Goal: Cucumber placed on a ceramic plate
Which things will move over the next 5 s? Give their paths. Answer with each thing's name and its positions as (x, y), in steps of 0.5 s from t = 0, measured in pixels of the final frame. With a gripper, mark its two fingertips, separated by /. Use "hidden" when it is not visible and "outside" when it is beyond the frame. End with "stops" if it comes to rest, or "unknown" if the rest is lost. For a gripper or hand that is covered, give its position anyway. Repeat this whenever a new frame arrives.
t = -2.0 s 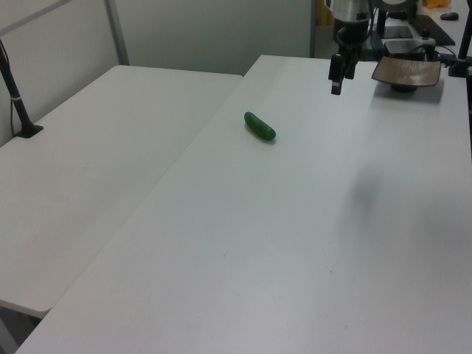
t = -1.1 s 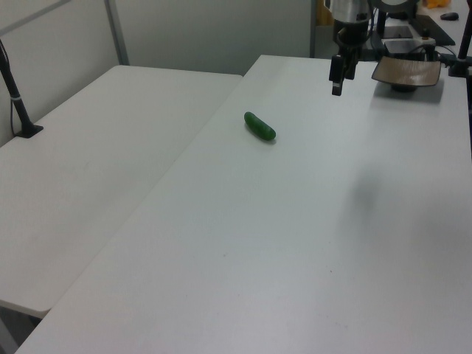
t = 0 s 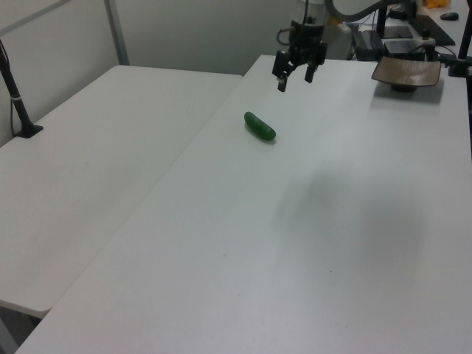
green cucumber: (260, 126) (260, 126) (260, 126) (260, 126) (260, 126) (262, 125) (265, 110) (282, 83) (312, 68) (349, 60) (384, 56)
gripper: (309, 82)/(284, 91) (285, 82)/(258, 87) (278, 100)/(251, 105) (274, 114)/(249, 121) (274, 121)/(251, 130) (269, 126)/(257, 131) (271, 113)/(259, 117) (287, 83)/(275, 88) (317, 69)/(306, 75) (356, 57)/(346, 65) (393, 52)/(386, 61)

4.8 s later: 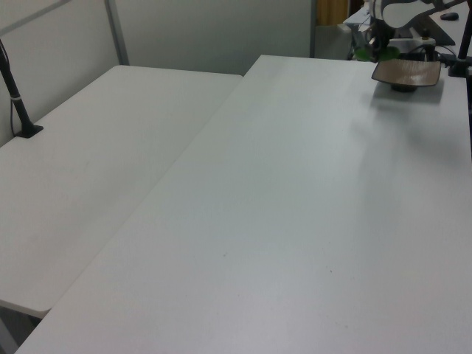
green cucumber: (378, 54) (397, 62) (402, 72) (415, 68) (410, 74) stops
gripper: (383, 52)/(375, 61) (405, 58)/(398, 67) (408, 70)/(401, 78) (411, 63)/(397, 80) (407, 55)/(392, 70) (396, 47)/(377, 58) (387, 45)/(369, 53) (361, 62)/(343, 71) (356, 68)/(341, 83) (351, 74)/(338, 90) (350, 75)/(341, 92)

